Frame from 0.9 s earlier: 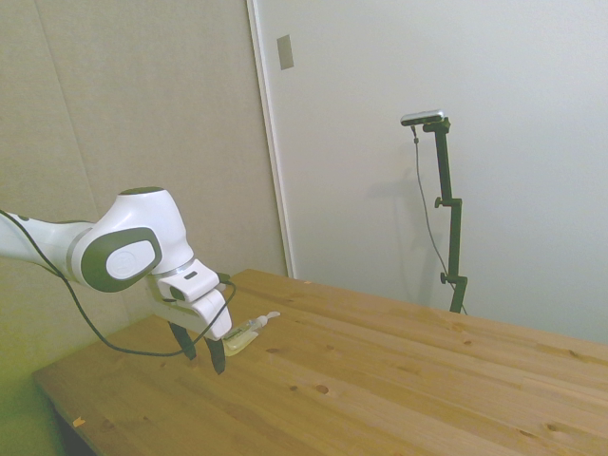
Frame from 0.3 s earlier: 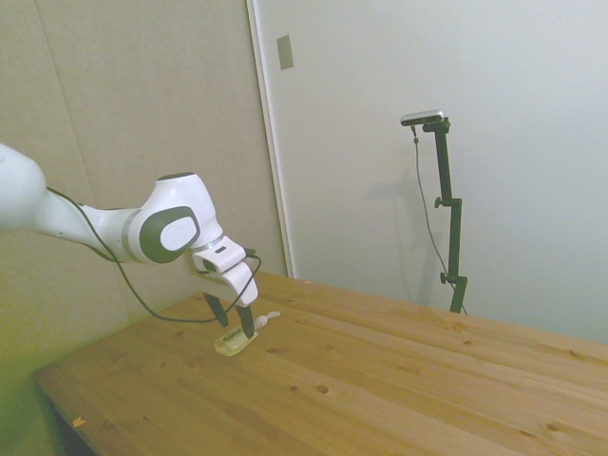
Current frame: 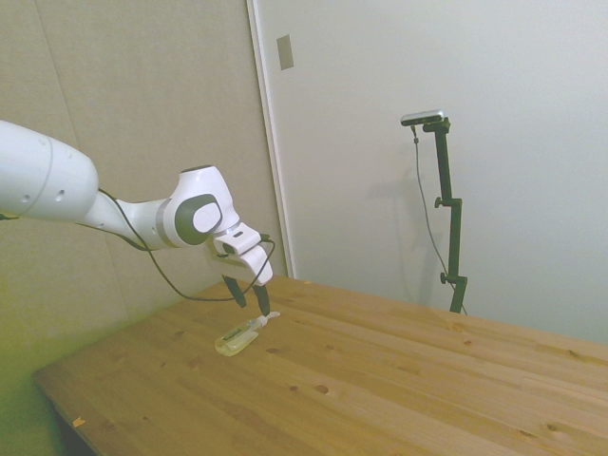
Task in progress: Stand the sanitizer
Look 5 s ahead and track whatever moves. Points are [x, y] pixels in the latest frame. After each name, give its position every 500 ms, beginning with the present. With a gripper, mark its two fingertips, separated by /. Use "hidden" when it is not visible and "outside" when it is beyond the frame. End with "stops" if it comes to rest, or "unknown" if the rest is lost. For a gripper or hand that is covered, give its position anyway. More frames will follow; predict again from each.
clear sanitizer pump bottle: [243, 335] [243, 335] [243, 335] [243, 335] [243, 335] [243, 336] [247, 335] [267, 329] [289, 321] [307, 309] [319, 295]
gripper: [266, 312]/[245, 305] [276, 306]/[256, 301] [274, 310]/[254, 306] [277, 319]/[258, 315] [283, 320]/[264, 316] [277, 320]/[268, 318] [278, 321]/[277, 321] [297, 308]/[296, 308] [318, 291]/[318, 291] [326, 275]/[326, 275] [322, 261]/[321, 261]

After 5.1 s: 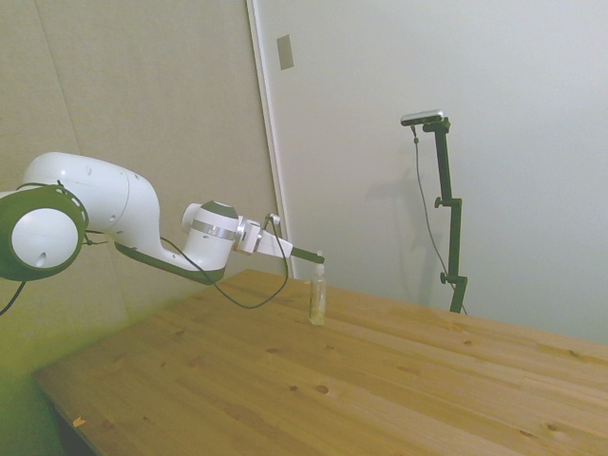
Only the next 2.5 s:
gripper: [320, 259]/[320, 259] [315, 261]/[315, 261] [306, 264]/[306, 264] [310, 272]/[307, 269] [303, 274]/[296, 269] [282, 280]/[271, 274]

